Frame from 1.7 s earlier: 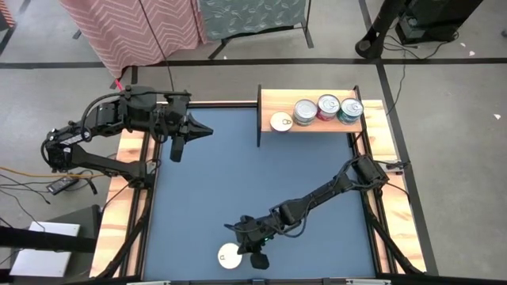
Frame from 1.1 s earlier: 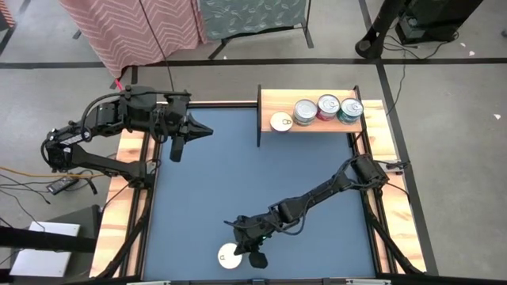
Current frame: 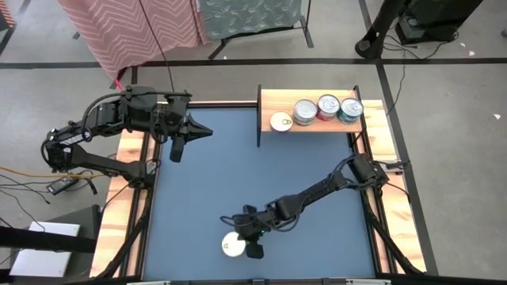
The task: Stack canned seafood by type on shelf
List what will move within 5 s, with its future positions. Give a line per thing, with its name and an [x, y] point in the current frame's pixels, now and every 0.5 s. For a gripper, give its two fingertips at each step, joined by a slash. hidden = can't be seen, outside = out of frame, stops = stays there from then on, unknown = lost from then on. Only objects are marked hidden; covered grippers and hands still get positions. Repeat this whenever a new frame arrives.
pink and blue can with gold lid: [234, 245] [240, 233] [242, 231] [242, 230] [243, 229] hidden [254, 221] stops
robot's right gripper: [238, 239]/[238, 239] [242, 229]/[242, 229] [248, 224]/[248, 224] [252, 224]/[252, 224] [254, 225]/[254, 225] [262, 223]/[262, 222] [274, 219]/[274, 218] [266, 207]/[266, 206] [256, 225]/[256, 215] [263, 221]/[267, 210] [257, 228]/[265, 220]

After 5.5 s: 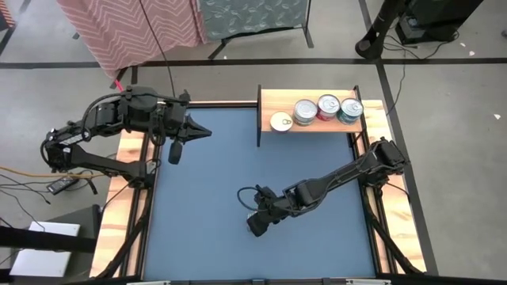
robot's left gripper: [211, 133]/[211, 134] [211, 132]/[211, 132] [212, 123]/[212, 123] [212, 127]/[212, 127] [212, 127]/[212, 127] [212, 128]/[212, 128] [211, 150]/[211, 151] [229, 175]/[227, 178] [245, 188]/[238, 198] [252, 202]/[242, 210] [257, 208]/[247, 214]
robot's right gripper: [252, 225]/[261, 218] [248, 230]/[255, 222] [241, 225]/[247, 218] [234, 212]/[239, 205] [247, 225]/[253, 216] [255, 221]/[263, 212] [258, 171]/[266, 162] [317, 105]/[323, 97] [344, 87]/[348, 82] [373, 72]/[373, 72] [382, 70]/[382, 70]

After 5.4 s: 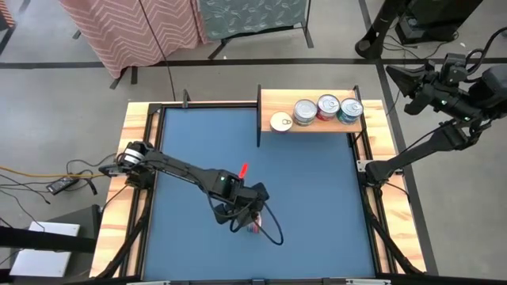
robot's left gripper: [256, 207]/[244, 213] [257, 211]/[242, 217] [264, 216]/[249, 219] [261, 221]/[246, 224] [259, 224]/[244, 228] [255, 230]/[240, 233] [254, 229]/[238, 232] [256, 229]/[241, 234] [261, 223]/[246, 227] [265, 219]/[250, 221] [258, 223]/[243, 220]
robot's right gripper: [382, 70]/[382, 70] [382, 70]/[382, 70] [382, 71]/[382, 71] [382, 71]/[382, 71] [382, 71]/[382, 71] [382, 71]/[382, 71] [381, 73]/[381, 72] [372, 79]/[372, 79] [370, 81]/[370, 81] stops

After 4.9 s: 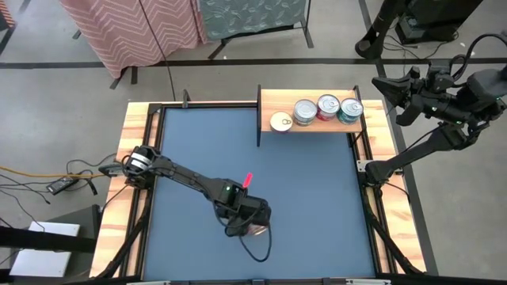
robot's left gripper: [258, 221]/[244, 218] [271, 227]/[258, 224] [265, 228]/[254, 222] [259, 235]/[249, 229] [266, 238]/[256, 232] [266, 236]/[256, 232] [275, 235]/[260, 233] [288, 201]/[275, 204] [247, 117]/[255, 143] [194, 106]/[206, 129] [196, 113]/[207, 136]
robot's right gripper: [368, 83]/[368, 83] [366, 86]/[366, 85] [351, 96]/[351, 96] [338, 102]/[338, 102] [341, 104]/[341, 103] [341, 106]/[341, 105] [340, 108]/[340, 108] [337, 115]/[338, 115] [327, 169]/[327, 169] [305, 220]/[305, 219] [277, 200]/[272, 195]

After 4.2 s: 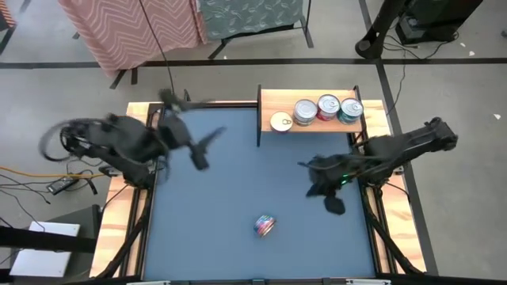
pink and blue can with gold lid: [265, 226] [265, 226] [265, 226] [265, 226] [265, 226] [265, 226] [265, 226] [264, 226] [263, 226] [261, 226] [251, 214]
robot's left gripper: [215, 103]/[227, 128] [194, 111]/[204, 133] [194, 111]/[205, 133] [192, 107]/[204, 128] stops
robot's right gripper: [309, 195]/[309, 195] [295, 214]/[294, 213] [279, 204]/[270, 194] [283, 212]/[272, 203] [280, 224]/[268, 214] [275, 231]/[262, 220] [271, 232]/[258, 220] [268, 231]/[255, 219] [268, 230]/[258, 219] [267, 228]/[259, 221] [252, 218]/[245, 210]

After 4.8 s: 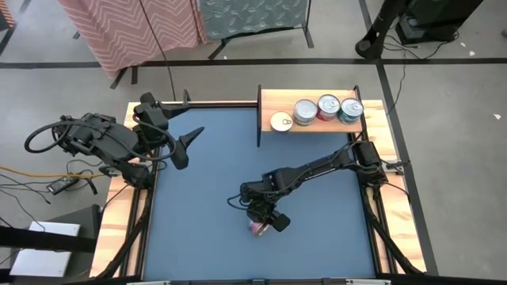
pink and blue can with gold lid: [259, 226] [238, 196] [217, 167] [241, 123] [274, 105] [304, 130] [314, 142] [296, 135] [298, 124] [284, 123] [288, 120]
robot's left gripper: [191, 107]/[204, 127] [191, 106]/[204, 128] [191, 104]/[203, 127] [186, 101]/[197, 125] [171, 94]/[182, 120] [172, 95]/[183, 120] [174, 93]/[186, 118] [177, 92]/[190, 117] stops
robot's right gripper: [264, 228]/[256, 221] [234, 189]/[230, 179] [216, 167]/[217, 157] [225, 125]/[232, 119] [283, 102]/[292, 96] [297, 140]/[305, 135] [314, 143]/[318, 142] [297, 136]/[298, 136] [297, 124]/[296, 127] [283, 122]/[281, 127] [287, 120]/[285, 125]

